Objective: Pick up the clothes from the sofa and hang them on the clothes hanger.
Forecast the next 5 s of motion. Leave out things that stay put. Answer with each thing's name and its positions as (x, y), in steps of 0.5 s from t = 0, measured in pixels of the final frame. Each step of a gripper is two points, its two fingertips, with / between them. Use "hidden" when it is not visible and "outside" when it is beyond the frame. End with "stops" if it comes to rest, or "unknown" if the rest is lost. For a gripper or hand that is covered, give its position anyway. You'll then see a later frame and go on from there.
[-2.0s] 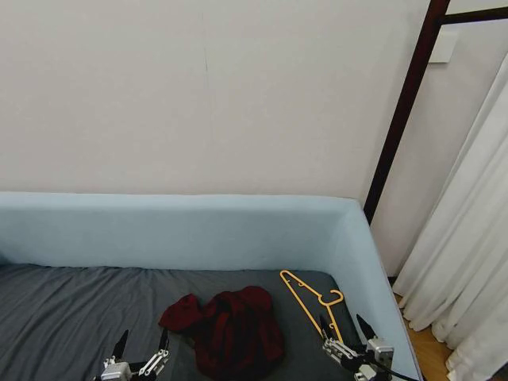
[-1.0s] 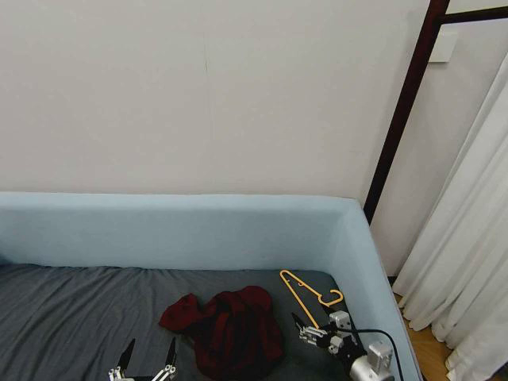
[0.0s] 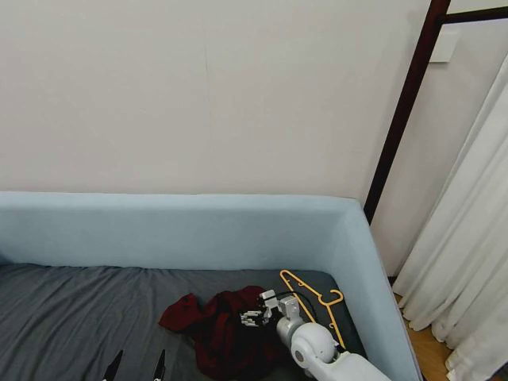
dark red shirt: (229, 329) (229, 329) (229, 329) (229, 329) (232, 322) (234, 300) (223, 273) (228, 290) (233, 306) (237, 320) (241, 325)
robot's left gripper: (122, 354)/(160, 352) (115, 357)/(154, 353) (115, 355)/(154, 351) (111, 356)/(150, 351) (119, 350)/(157, 346) (118, 349)/(156, 345) (115, 349)/(155, 345) (118, 350)/(157, 348) (115, 356)/(153, 353) (103, 369)/(143, 364) outside/(139, 379)
robot's right gripper: (263, 300)/(240, 309) (247, 303)/(227, 310) (242, 309)/(235, 311) (238, 306)/(238, 306) (232, 272)/(232, 272) (216, 216)/(215, 216) (219, 157)/(219, 157) (248, 133)/(248, 133) (229, 199)/(229, 199) (194, 239)/(194, 239) (228, 239)/(227, 239)

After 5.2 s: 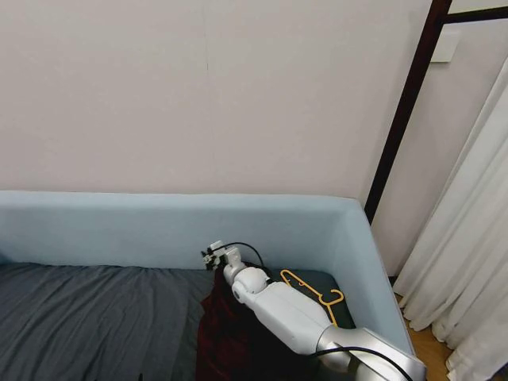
robot's left gripper: outside/(137, 377) outside/(142, 379) (128, 364)/(166, 365) (168, 338)/(200, 345) (207, 332)/(236, 344) (233, 328)/(258, 342) (244, 325)/(267, 337) (249, 330)/(261, 337) (250, 332)/(250, 332) (248, 321)/(248, 322) (233, 280)/(233, 280)
robot's right gripper: (212, 246)/(207, 249) (191, 256)/(172, 265) (238, 261)/(214, 266) (294, 267)/(269, 270) (336, 277)/(308, 282) (350, 283)/(321, 285) (357, 287)/(328, 288) (359, 286)/(329, 286) (359, 289)/(329, 290) (361, 290)/(331, 291) (368, 285)/(337, 285)

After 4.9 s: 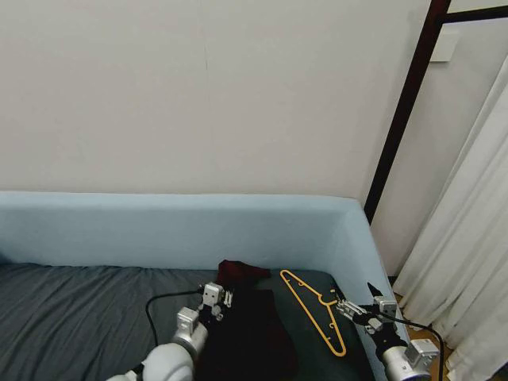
dark red shirt: (242, 326) (234, 321) (224, 317) (226, 328) (224, 333) (222, 337) stops
robot's left gripper: (237, 288)/(237, 288) (209, 243)/(209, 244) (196, 226)/(196, 226) (182, 272)/(182, 272) (147, 313)/(147, 313) (135, 327)/(135, 327) (140, 379)/(140, 379) outside (147, 377)/(147, 377) (147, 370)/(147, 370) (149, 367)/(149, 367)
robot's right gripper: (366, 286)/(336, 286) (374, 279)/(344, 277) (367, 275)/(337, 273) (381, 279)/(350, 278) (370, 279)/(340, 280) (341, 286)/(313, 292) (287, 281)/(265, 294) (261, 275)/(242, 291) (257, 295)/(238, 312) (249, 327)/(230, 347) (241, 339)/(221, 356)

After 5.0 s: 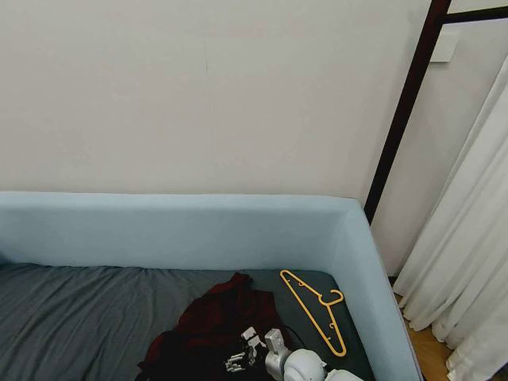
dark red shirt: (225, 340) (225, 340) (225, 340) (229, 333) (229, 306) (234, 260) (232, 231) (226, 233) (242, 257) (259, 282) (257, 311)
robot's left gripper: (149, 367)/(149, 367) (151, 363)/(151, 363) (153, 359)/(153, 359) (158, 329)/(158, 329) (168, 252)/(168, 252) (166, 192)/(167, 192) (144, 135)/(145, 135) (162, 128)/(162, 128) (181, 114)/(181, 114) (190, 152)/(190, 152) (189, 245)/(189, 245)
robot's right gripper: (241, 339)/(221, 356) (230, 345)/(219, 355) (226, 350)/(226, 350) (245, 304)/(245, 304) (268, 238)/(268, 238) (302, 170)/(302, 170) (306, 116)/(306, 116) (328, 114)/(327, 114) (359, 126)/(358, 126) (360, 163)/(360, 163) (315, 235)/(315, 235)

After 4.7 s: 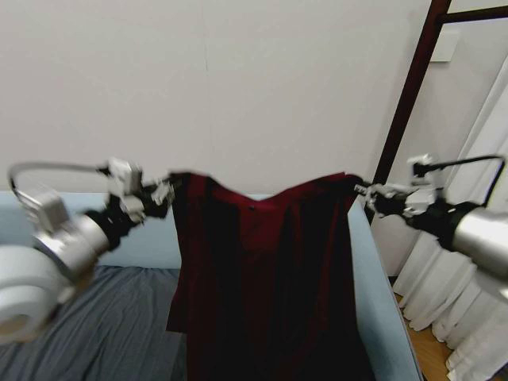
dark red shirt: (266, 292) (251, 324) (251, 331) (251, 334) stops
yellow clothes hanger: hidden (317, 308) (317, 308) (317, 308) (317, 308) (317, 308) (317, 308) (317, 308) (317, 308) (317, 309) (321, 288)
robot's left gripper: (186, 185)/(186, 185) (198, 259)/(198, 259) (206, 267)/(206, 267) (208, 272)/(208, 272) (209, 272)/(209, 272) (213, 278)/(213, 278) (212, 279)/(212, 279) (217, 281)/(217, 281) stops
robot's right gripper: (345, 186)/(345, 186) (303, 250)/(303, 250) (290, 271)/(290, 271) (291, 270)/(287, 270) (305, 277)/(289, 278) (340, 294)/(317, 294) (342, 306)/(321, 306) (343, 312)/(322, 312) (336, 313)/(326, 313) (332, 313)/(331, 313) (337, 290)/(335, 290)

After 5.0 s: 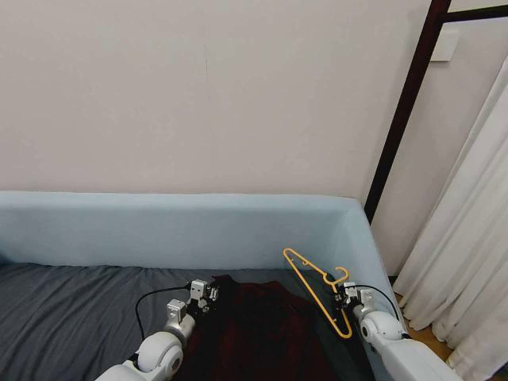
dark red shirt: (252, 336) (251, 334) (250, 333) (250, 332) (252, 333) (252, 332) (251, 332) (252, 329) (253, 325) (256, 321) (256, 320)
yellow clothes hanger: (321, 288) (311, 269) (300, 257) (286, 274) (273, 278) (263, 281) (254, 284) (251, 281) (253, 274) (256, 268) (256, 266)
robot's left gripper: (219, 280)/(219, 280) (216, 276)/(216, 276) (212, 270)/(212, 270) (213, 267)/(214, 267) (224, 269)/(224, 269) (238, 274)/(238, 274) (253, 270)/(253, 270) (259, 280)/(259, 280) (256, 280)/(262, 284) (234, 275)/(252, 292) (209, 242)/(230, 266)
robot's right gripper: (337, 290)/(335, 290) (338, 259)/(336, 259) (325, 256)/(324, 257) (316, 272)/(315, 274) (298, 273)/(297, 275) (280, 271)/(279, 273) (270, 276)/(269, 277) (272, 270)/(272, 271) (270, 265)/(269, 266) (276, 260)/(276, 261) (277, 256)/(276, 257)

